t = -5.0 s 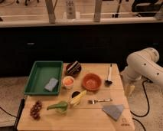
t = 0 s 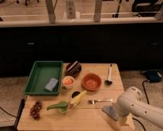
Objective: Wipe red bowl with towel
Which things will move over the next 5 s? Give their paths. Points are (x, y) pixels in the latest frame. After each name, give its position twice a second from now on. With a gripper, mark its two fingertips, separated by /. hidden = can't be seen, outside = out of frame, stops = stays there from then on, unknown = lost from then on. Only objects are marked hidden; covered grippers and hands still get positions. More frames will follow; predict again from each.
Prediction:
robot's right gripper: (122, 125)/(114, 106) (121, 126)/(113, 106) (121, 126)/(113, 107) (120, 126)/(112, 107) (119, 126)/(111, 107) (118, 126)/(111, 108) stops

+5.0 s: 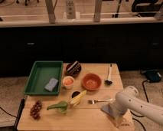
gray towel: (112, 111) (110, 109) (109, 106) (107, 104) (105, 101) (103, 99) (102, 97) (100, 94) (98, 92) (96, 89) (95, 87)
robot's right gripper: (118, 126)/(110, 108) (117, 126)/(110, 108) (117, 125)/(110, 108) (114, 119)/(111, 112) (112, 114)/(112, 113) (110, 110)/(109, 109) (107, 105)/(107, 104) (104, 99)/(104, 98) (101, 94)/(100, 93) (98, 91)/(98, 90) (96, 88)/(95, 87)

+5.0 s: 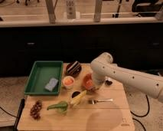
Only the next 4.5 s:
gray towel: (95, 87) (95, 86) (94, 86) (94, 85) (94, 84) (94, 84) (94, 83) (94, 82) stops
robot's right gripper: (96, 88)/(95, 87) (94, 85)/(94, 84) (95, 83)/(94, 82) (95, 79)/(95, 79) (95, 80)/(95, 79) (95, 80)/(95, 80) stops

